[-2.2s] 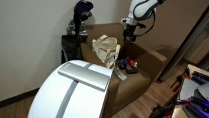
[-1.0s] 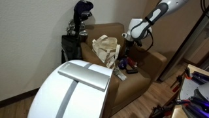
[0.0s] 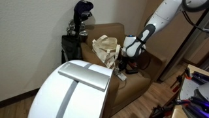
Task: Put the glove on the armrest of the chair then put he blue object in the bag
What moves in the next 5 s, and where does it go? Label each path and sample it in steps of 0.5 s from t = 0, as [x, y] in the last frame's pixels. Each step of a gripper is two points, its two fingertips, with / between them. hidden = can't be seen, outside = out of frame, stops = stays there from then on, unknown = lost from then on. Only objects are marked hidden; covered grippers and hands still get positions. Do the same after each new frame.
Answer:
white glove: [120, 74] [120, 74] [120, 74] [120, 74] [120, 72] [127, 63] [132, 56] [135, 46] [144, 42] [148, 47] [149, 48]
gripper: [125, 67]/[121, 71] [123, 70]/[117, 72] [122, 72]/[116, 74] [119, 73]/[116, 74] [118, 72]/[117, 73] [126, 63]/[125, 63] [132, 55]/[132, 55] [132, 46]/[132, 46] [144, 40]/[144, 40] [146, 47]/[145, 47] [147, 48]/[147, 48]

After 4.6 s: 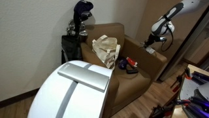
white glove: [148, 49] [149, 48] [147, 47] [145, 47] [147, 46] [146, 46] stops
gripper: [146, 48]/[146, 48] [148, 47]/[148, 47] [146, 46]/[145, 46] [144, 48]/[143, 48] [145, 46]/[145, 46] [144, 45]/[142, 45] [144, 41]/[140, 40] [138, 41]/[132, 40] [133, 49]/[126, 49] [130, 60]/[123, 59] [127, 65]/[121, 62]

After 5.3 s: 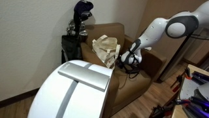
dark blue golf club cover: [122, 64] [121, 60] [121, 49] [112, 33] [111, 29] [118, 36] [119, 40] [116, 40] [114, 40] [112, 41] [110, 43]
gripper: [124, 63]/[120, 61] [122, 59]/[121, 59] [121, 43]/[120, 43] [112, 27]/[112, 27] [109, 26]/[108, 25] [118, 35]/[117, 35] [122, 40]/[121, 40] [118, 36]/[117, 37] [115, 42]/[115, 42] [112, 40]/[112, 40] [109, 40]/[108, 40]

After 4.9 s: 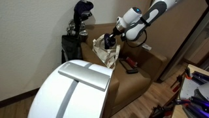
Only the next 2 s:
dark blue golf club cover: [109, 41] [110, 49] hidden hidden hidden
gripper: [109, 40]/[108, 40] [114, 36]/[110, 39] [121, 36]/[116, 40] [124, 41]/[118, 46] [133, 47]/[128, 51]

